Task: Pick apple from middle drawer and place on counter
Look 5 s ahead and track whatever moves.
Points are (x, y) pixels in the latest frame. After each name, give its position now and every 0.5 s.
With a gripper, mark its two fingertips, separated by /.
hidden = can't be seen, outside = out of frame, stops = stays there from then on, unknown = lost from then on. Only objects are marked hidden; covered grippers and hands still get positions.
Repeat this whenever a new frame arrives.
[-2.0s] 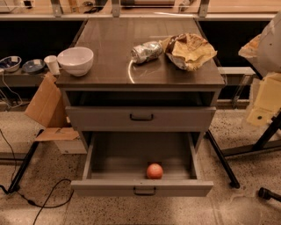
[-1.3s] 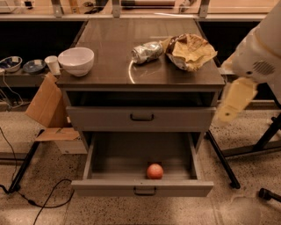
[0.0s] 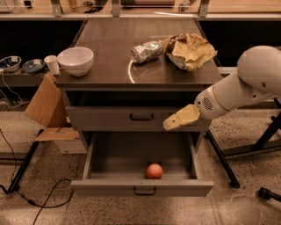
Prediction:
robot gripper with yellow fingers: (165, 126)/(200, 105) (162, 128)/(198, 108) (153, 135)/(188, 120) (145, 142)/(181, 132) (139, 148)/(176, 141) (137, 151)/(176, 147) (137, 151)/(177, 150) (135, 153)/(173, 153) (137, 158)/(174, 159) (138, 161)/(175, 163) (139, 163)/(175, 167)

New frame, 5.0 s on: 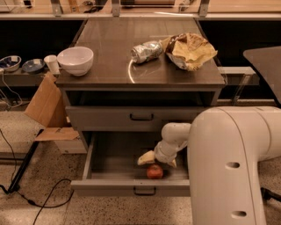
red apple: (155, 172) (155, 172) (155, 172) (155, 172) (158, 172) (162, 170) (169, 165) (179, 155) (186, 147) (195, 142) (205, 138)
robot gripper with yellow fingers: (139, 163)/(175, 167) (139, 166)/(176, 169) (138, 169)/(175, 172) (140, 171)/(172, 174) (148, 172)/(167, 175) (153, 169)/(171, 173) (160, 164)/(179, 168) (169, 155)/(189, 158) (176, 148)/(196, 149) (184, 144)/(204, 142) (193, 142)/(213, 137)

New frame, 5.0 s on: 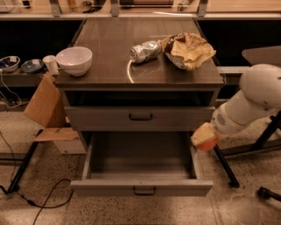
red apple: (205, 138) (213, 136) (216, 130) (217, 122) (218, 115) (207, 99) (193, 76) (161, 64) (132, 63) (125, 58) (122, 50)
robot gripper with yellow fingers: (193, 142)/(213, 137) (200, 140)/(220, 134) (203, 135)/(221, 127) (203, 128)/(220, 119) (203, 122)/(219, 111) (192, 106)/(209, 96) (176, 82)/(198, 74) (145, 69)/(169, 62) (115, 66)/(142, 61) (108, 60)/(136, 56) (106, 52)/(135, 49)

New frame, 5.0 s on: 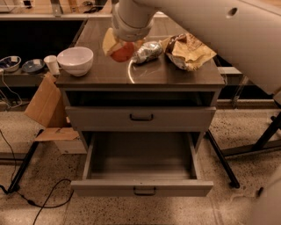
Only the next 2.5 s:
red apple: (122, 50) (127, 51) (127, 55) (126, 59) (126, 62) (128, 63)
robot gripper with yellow fingers: (106, 52)/(135, 49) (111, 53)/(140, 51) (112, 55)/(140, 56) (111, 58)/(140, 60) (112, 62)/(140, 62) (114, 64)/(142, 63)

